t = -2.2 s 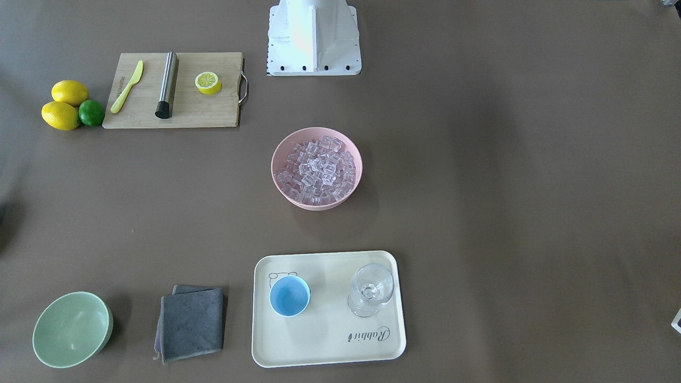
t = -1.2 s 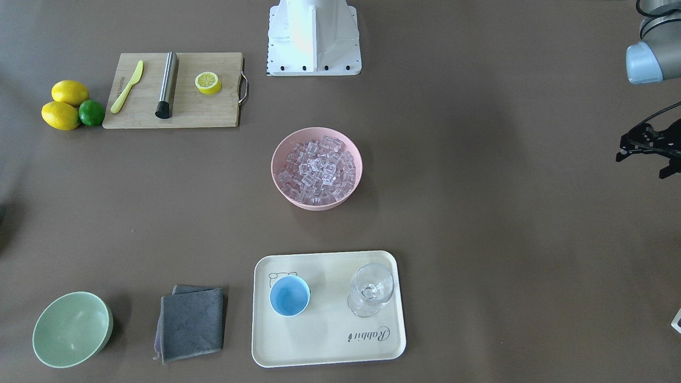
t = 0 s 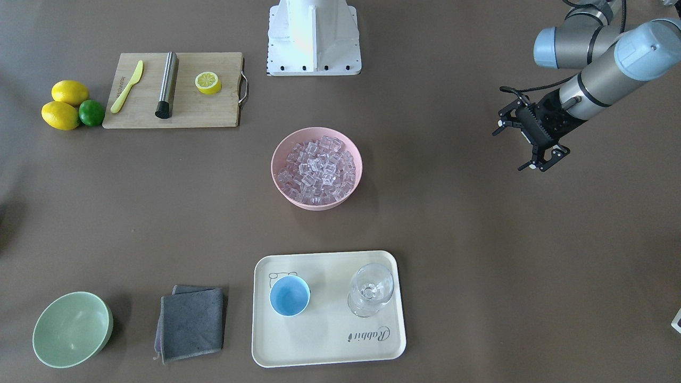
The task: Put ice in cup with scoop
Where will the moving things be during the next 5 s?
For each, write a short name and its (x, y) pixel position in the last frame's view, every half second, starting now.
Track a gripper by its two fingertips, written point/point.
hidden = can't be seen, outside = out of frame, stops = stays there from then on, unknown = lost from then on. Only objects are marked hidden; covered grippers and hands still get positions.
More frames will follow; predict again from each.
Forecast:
robot's left gripper: (519, 170)/(494, 140) (478, 169)/(460, 137) (455, 179)/(442, 146) (435, 189)/(427, 156) (409, 188)/(404, 157) (393, 191)/(389, 161) (383, 196)/(376, 166) (374, 189)/(369, 159) (370, 192)/(363, 162) stops

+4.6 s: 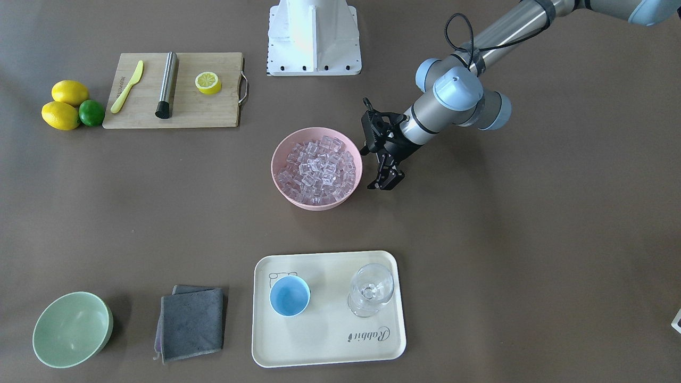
metal scoop: hidden (6, 204) (38, 182) (71, 161) (100, 146) (121, 143) (160, 141) (211, 141) (233, 144) (245, 148) (256, 151)
robot's right gripper: outside outside outside outside (17, 128)/(11, 138) (34, 121)/(28, 130) (86, 111)/(81, 120) (145, 114)/(141, 124) (170, 122)/(167, 132) (190, 126)/(188, 134) (198, 125)/(196, 134)

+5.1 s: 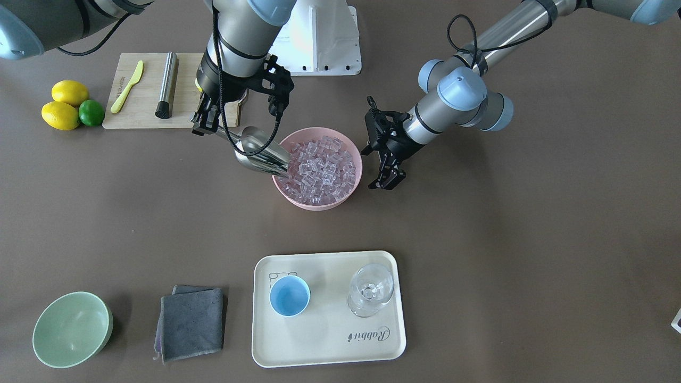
metal scoop: (259, 152) (265, 155) (271, 157) (277, 160) (282, 164) (286, 166) (290, 167) (294, 168) (298, 167) (302, 166) (305, 162)
portion of clear ice cubes: (315, 171) (316, 171) (317, 171) (318, 171) (320, 171) (323, 171) (326, 170) (328, 169) (331, 167) (332, 163) (330, 159)
robot's right gripper: (199, 125)/(198, 134) (209, 128)/(208, 136) (218, 130)/(217, 138) (224, 137)/(223, 145) (229, 143)/(228, 151) (233, 148)/(233, 156) (232, 153)/(231, 161) (238, 157)/(238, 164) (243, 162)/(242, 169) (245, 167)/(245, 174) (248, 170)/(248, 178)

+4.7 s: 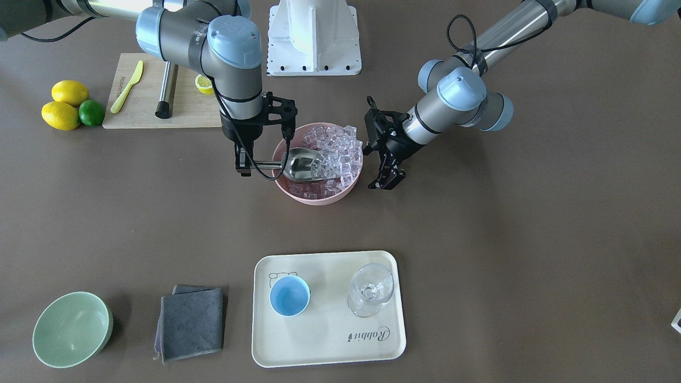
metal scoop: (303, 165) (306, 159) (309, 153) (296, 159) (269, 175) (243, 193) (214, 227) (216, 246) (227, 261) (236, 268) (241, 263)
pink bowl of ice: (318, 164) (323, 161) (328, 159) (331, 158) stops
portion of clear ice cubes: (333, 162) (328, 157) (323, 152) (307, 161) (281, 180) (254, 201) (223, 237) (224, 255) (235, 269) (244, 276) (249, 271)
robot's left gripper: (371, 192)/(364, 162) (371, 192)/(364, 162) (371, 192)/(364, 162) (371, 192)/(364, 162) (373, 192)/(366, 162) (383, 193)/(376, 162) (391, 191)/(385, 160) (395, 186)/(390, 153) (400, 173)/(394, 139) (413, 164)/(405, 129) (464, 166)/(450, 131)
robot's right gripper: (246, 169)/(246, 176) (251, 170)/(251, 177) (255, 162)/(255, 169) (246, 152)/(246, 160) (221, 155)/(218, 163) (195, 163)/(189, 171) (181, 181)/(172, 188) (184, 209)/(175, 215) (199, 218)/(190, 224) (200, 209)/(190, 215) (200, 204)/(191, 211)

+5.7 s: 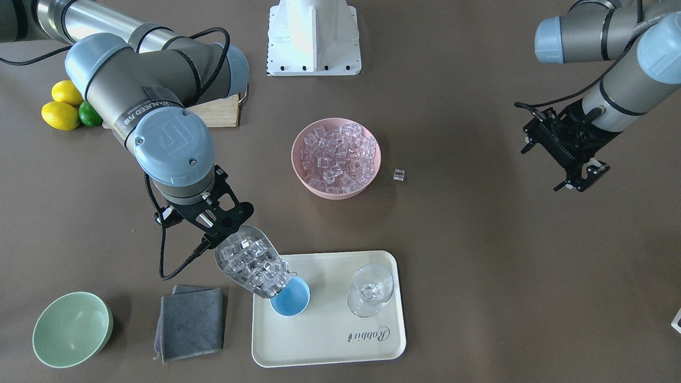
portion of clear ice cubes: (256, 265) (258, 264) (259, 263) (260, 263) (260, 265) (261, 268) (262, 271) (273, 280) (281, 289) (284, 290) (287, 291)
robot's left gripper: (547, 186)/(518, 153) (623, 188)/(579, 163) outside/(653, 161) outside outside stops
robot's right gripper: (200, 204)/(191, 212) (199, 206)/(191, 213) (199, 204)/(191, 211) (198, 199)/(189, 207) (191, 200)/(183, 207) (193, 198)/(185, 205) (192, 201)/(183, 209) (185, 197)/(177, 205) (186, 197)/(177, 205) (185, 195)/(177, 203) (185, 191)/(176, 199)

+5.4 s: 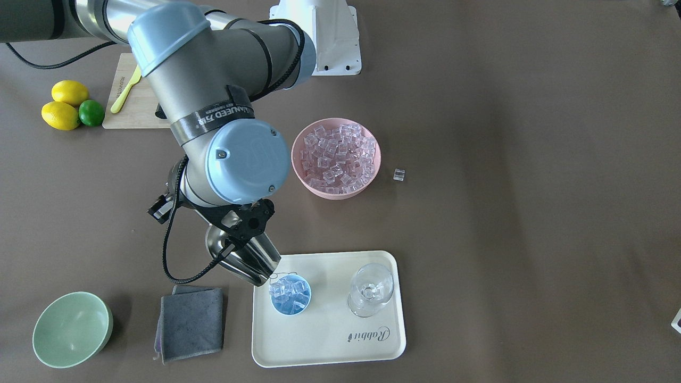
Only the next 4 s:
metal scoop: (242, 250) hidden hidden hidden hidden hidden hidden (10, 220) (10, 221)
robot's right gripper: (181, 187)/(172, 196) (97, 172)/(85, 180) outside outside outside outside (10, 172)/(1, 172) (18, 169)/(3, 170) (24, 164)/outside

